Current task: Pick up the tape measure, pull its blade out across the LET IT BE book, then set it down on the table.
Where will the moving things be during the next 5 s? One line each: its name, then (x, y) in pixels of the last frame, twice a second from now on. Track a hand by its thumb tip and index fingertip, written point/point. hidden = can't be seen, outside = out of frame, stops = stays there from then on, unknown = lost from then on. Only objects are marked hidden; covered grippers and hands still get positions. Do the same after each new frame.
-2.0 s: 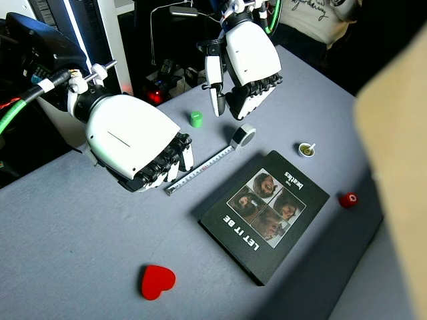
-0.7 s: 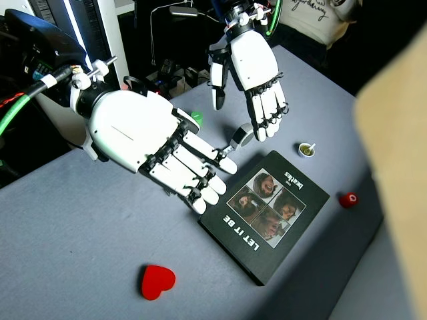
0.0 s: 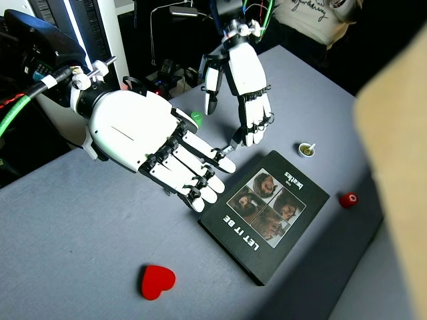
grey tape measure: (243, 136) (243, 136) (243, 136) (243, 136) (243, 136) (243, 136) (243, 137) (245, 137) (249, 137) (253, 136) (268, 138)
left robot hand: (197, 131)/(234, 171) (196, 129)/(234, 168) (197, 129)/(236, 167) (197, 128)/(236, 166) (197, 127)/(237, 165) (198, 127)/(237, 164) (198, 125)/(237, 163) (200, 128)/(238, 163) (205, 135)/(240, 164) (209, 142)/(241, 166) (222, 155)/(251, 176)
right robot hand: (208, 114)/(246, 144) (219, 119)/(258, 146) (226, 119)/(266, 144) (227, 120)/(266, 145) (223, 123)/(261, 147) (227, 127)/(260, 149) (233, 131)/(256, 151) (238, 134)/(254, 151) (241, 133)/(257, 150) (245, 133)/(260, 149) (259, 135)/(275, 151)

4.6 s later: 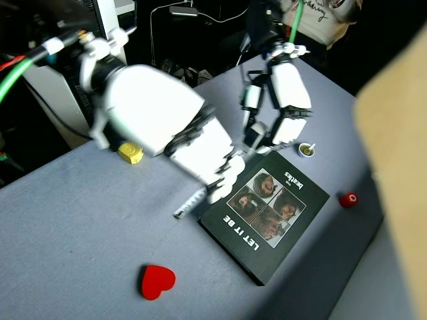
grey tape measure: (254, 136) (272, 138) (289, 141) (307, 143) (308, 144) (307, 144) (304, 144) (307, 144) (308, 143) stops
left robot hand: (210, 143)/(242, 167) (225, 158)/(253, 178) (239, 173)/(265, 190) (254, 188)/(276, 201) (261, 197)/(284, 209) (264, 202)/(287, 213) (266, 204)/(288, 214) (265, 203)/(287, 213) (264, 203)/(285, 213) (265, 204)/(285, 213) (268, 206)/(285, 214)
right robot hand: (246, 133)/(261, 149) (262, 135)/(278, 151) (279, 138)/(296, 154) (296, 141)/(313, 157) (296, 141)/(314, 158) (296, 141)/(313, 158) (293, 141)/(310, 158) (295, 141)/(313, 158) (296, 141)/(314, 157) stops

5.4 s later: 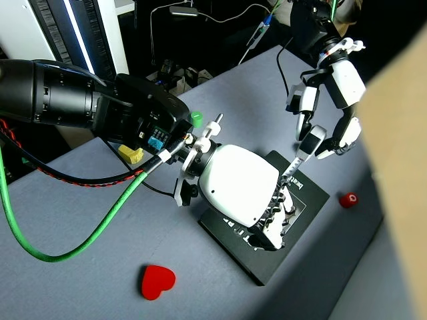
grey tape measure: (312, 142) (313, 142) (318, 141) stops
right robot hand: (300, 139)/(318, 157) (301, 139)/(320, 156) (306, 139)/(325, 155) stops

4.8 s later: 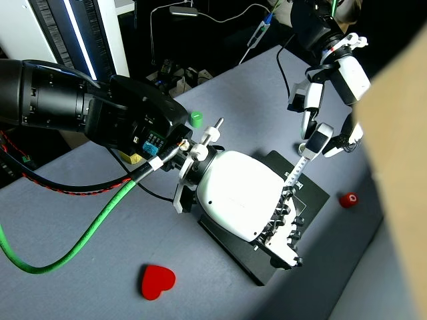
left robot hand: (273, 214)/(284, 222) (273, 214)/(284, 222) (269, 217)/(281, 226) (264, 219)/(278, 229) (260, 222)/(275, 233) (250, 232)/(265, 244) (239, 243)/(255, 256) (225, 258)/(242, 272) (218, 270)/(236, 286) (211, 283)/(231, 301) (233, 225)/(282, 317)

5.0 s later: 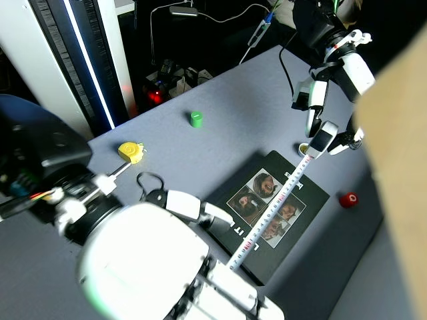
grey tape measure: (322, 139) (324, 139) (331, 140) (326, 145) (317, 150) (326, 149) (330, 150) stops
left robot hand: (233, 225)/(282, 317) (224, 146)/(271, 220) (199, 103)/(256, 157) (199, 109)/(249, 164) (196, 107)/(245, 160) (195, 109)/(244, 159) stops
right robot hand: (310, 136)/(330, 152) (312, 136)/(332, 151) (319, 137)/(338, 151) (314, 143)/(331, 156) (305, 148)/(323, 161) (314, 147)/(332, 160) (318, 147)/(335, 161) stops

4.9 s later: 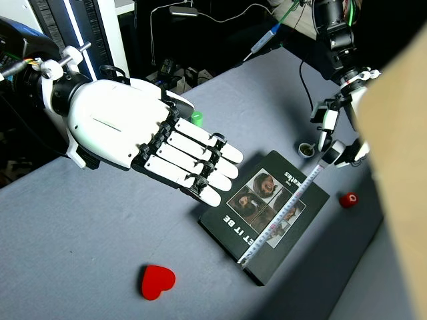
grey tape measure: (332, 153) (327, 140) (316, 128) (294, 122) (275, 121) (261, 127) (268, 130) (266, 133) (270, 142) (274, 144) (274, 144)
left robot hand: (193, 111)/(242, 160) (192, 110)/(243, 157) (191, 110)/(242, 156) (191, 109)/(241, 154) (191, 108)/(240, 152) (190, 108)/(240, 152) (190, 108)/(240, 152) (190, 108)/(240, 152) (189, 108)/(240, 152) (189, 108)/(240, 152) (189, 115)/(225, 163)
right robot hand: (322, 150)/(338, 165) (316, 137)/(333, 152) (306, 123)/(323, 141) (285, 118)/(300, 135) (266, 117)/(280, 132) (252, 123)/(266, 138) (260, 127)/(274, 140) (258, 129)/(272, 143) (260, 131)/(284, 154) (282, 125)/(311, 148) (272, 124)/(303, 153)

